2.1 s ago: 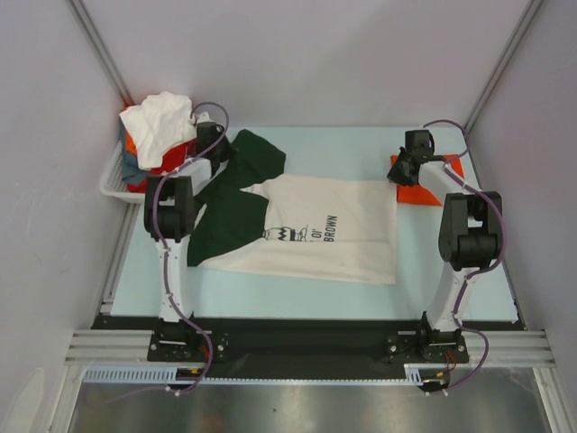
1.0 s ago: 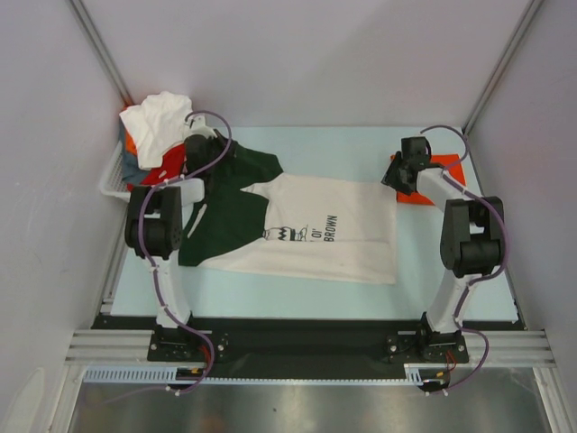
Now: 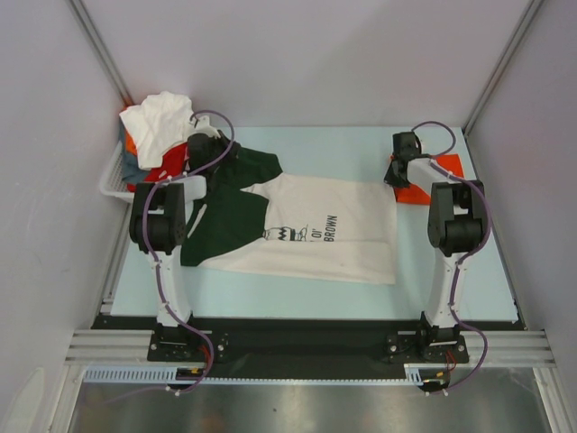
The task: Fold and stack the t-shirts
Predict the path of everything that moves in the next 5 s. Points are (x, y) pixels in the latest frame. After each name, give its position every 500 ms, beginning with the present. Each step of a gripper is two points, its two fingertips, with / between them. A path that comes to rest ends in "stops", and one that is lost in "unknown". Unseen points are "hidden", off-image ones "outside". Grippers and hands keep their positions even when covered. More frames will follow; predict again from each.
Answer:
cream and green t-shirt: (285, 218) (285, 219) (285, 219) (284, 222) (284, 225) (284, 228) (285, 234) stops
robot's left gripper: (238, 145)/(238, 145) (239, 149)/(239, 149) (236, 152)/(236, 152) (224, 151)/(224, 151) (215, 150)/(215, 150) (213, 161)/(213, 161) (208, 177)/(208, 177) (211, 188)/(211, 188) (213, 192)/(214, 192) (196, 208)/(209, 201) (204, 214)/(221, 197)
robot's right gripper: (393, 185)/(393, 185) (387, 194)/(387, 194) (397, 195)/(397, 195) (398, 199)/(398, 199) (401, 205)/(401, 205) (404, 211)/(404, 211) (401, 225)/(401, 225) (398, 223)/(408, 232) (370, 203)/(378, 207) (309, 212)/(318, 214) (277, 209)/(284, 210)

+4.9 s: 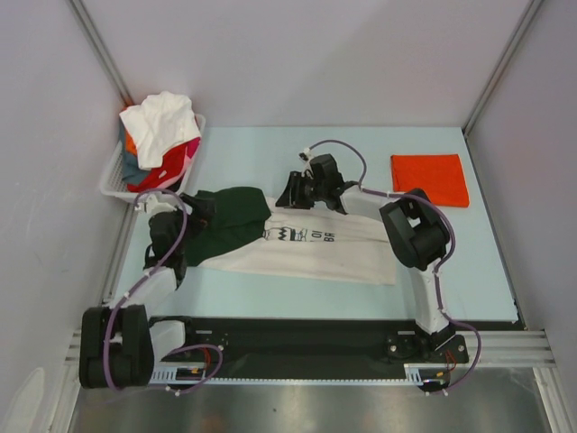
robot's left gripper: (197, 217)/(213, 200) (233, 191)/(254, 177) (252, 203)/(270, 195) (265, 201)/(280, 196) (283, 205)/(296, 203) (273, 219)/(283, 217) (268, 227)/(276, 225) (267, 232)/(274, 230) (271, 231)/(278, 230) (282, 221)/(290, 219) (328, 214)/(336, 214)
robot's right gripper: (278, 205)/(285, 206) (279, 222)/(285, 223) (290, 215)/(296, 216) (292, 237)/(299, 237) (317, 218)/(324, 219) (336, 247)/(343, 248) (359, 223)/(365, 224) (375, 242)/(379, 242) (381, 232)/(390, 233) (380, 230)/(386, 231) (383, 248)/(386, 249)

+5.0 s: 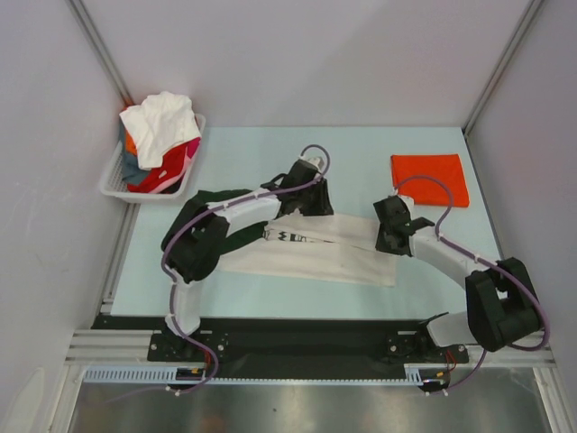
robot's left gripper: (324, 213)/(332, 213) (357, 237)/(365, 238) (364, 254)/(371, 256) (360, 260)/(371, 265) (367, 278)/(379, 284) (367, 283)/(379, 288) stops
robot's right gripper: (383, 247)/(387, 248) (384, 253)/(389, 254) (400, 230)/(406, 233) (391, 227)/(399, 233) (391, 229)/(398, 233) (394, 231)/(397, 233) (396, 228)/(396, 229) (398, 227)/(399, 227) (398, 221)/(398, 221) (401, 210)/(401, 210) (401, 210)/(401, 210)

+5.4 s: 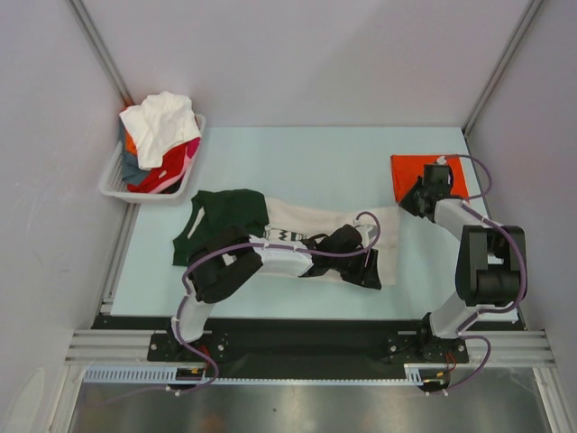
robot's left gripper: (368, 285)/(380, 289) (361, 285)/(378, 291) (280, 223)/(298, 221) (227, 242)/(245, 233) (202, 251)/(221, 236) (185, 253)/(203, 234) (195, 222)/(210, 206) (205, 210)/(215, 202) (204, 212)/(215, 202) (211, 208)/(214, 205) (208, 208)/(208, 208)
robot's right gripper: (402, 204)/(402, 204) (402, 204)/(407, 208) (359, 202)/(360, 202) (352, 231)/(352, 231) (379, 231)/(379, 232) (314, 199)/(323, 201) (265, 201)/(274, 204) (262, 209)/(262, 209) (262, 225)/(263, 226) (258, 215)/(263, 216) (259, 216)/(259, 216)

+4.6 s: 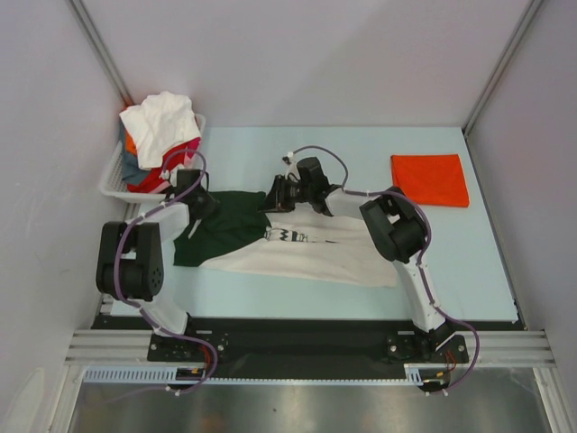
robot's left gripper: (212, 207)/(213, 206) (207, 209)/(207, 209) (210, 226)/(210, 226) (203, 236)/(218, 225) (207, 219)/(219, 210) (214, 219)/(216, 217) (211, 222)/(211, 222) (212, 235)/(212, 235) (207, 243)/(207, 243) (208, 254)/(210, 252) (203, 247)/(218, 238)
robot's right gripper: (258, 210)/(261, 211) (261, 221)/(261, 221) (263, 239)/(267, 239) (259, 226)/(268, 227) (258, 214)/(267, 215) (265, 220)/(265, 220) (267, 227)/(267, 227) (268, 248)/(268, 248) (269, 249)/(269, 249) (268, 258)/(268, 258) (268, 262)/(273, 261)

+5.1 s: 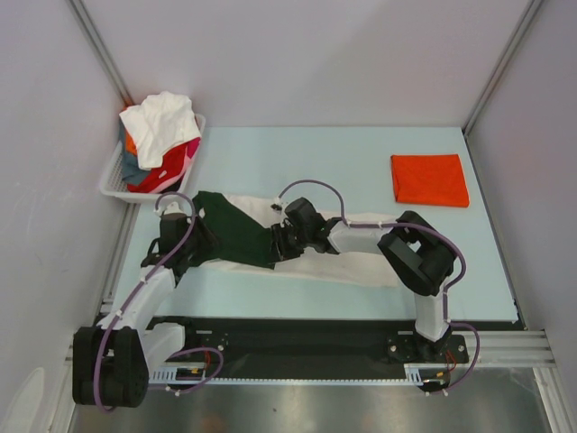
robot's left gripper: (204, 246)/(218, 238) (210, 246)/(218, 240) (218, 245)/(225, 240) (225, 245)/(225, 245) (216, 257)/(216, 257) (211, 247)/(212, 246) (206, 240)/(209, 238) (220, 244)/(223, 242) (224, 254)/(226, 253) (216, 219)/(219, 217) (239, 200)/(241, 199)
robot's right gripper: (268, 261)/(272, 260) (270, 259)/(270, 259) (263, 258)/(268, 257) (246, 257)/(246, 257) (252, 269)/(252, 269) (236, 253)/(236, 253) (230, 267)/(230, 267) (243, 253)/(243, 253) (265, 262)/(265, 262) (271, 222)/(271, 222) (274, 212)/(274, 212)

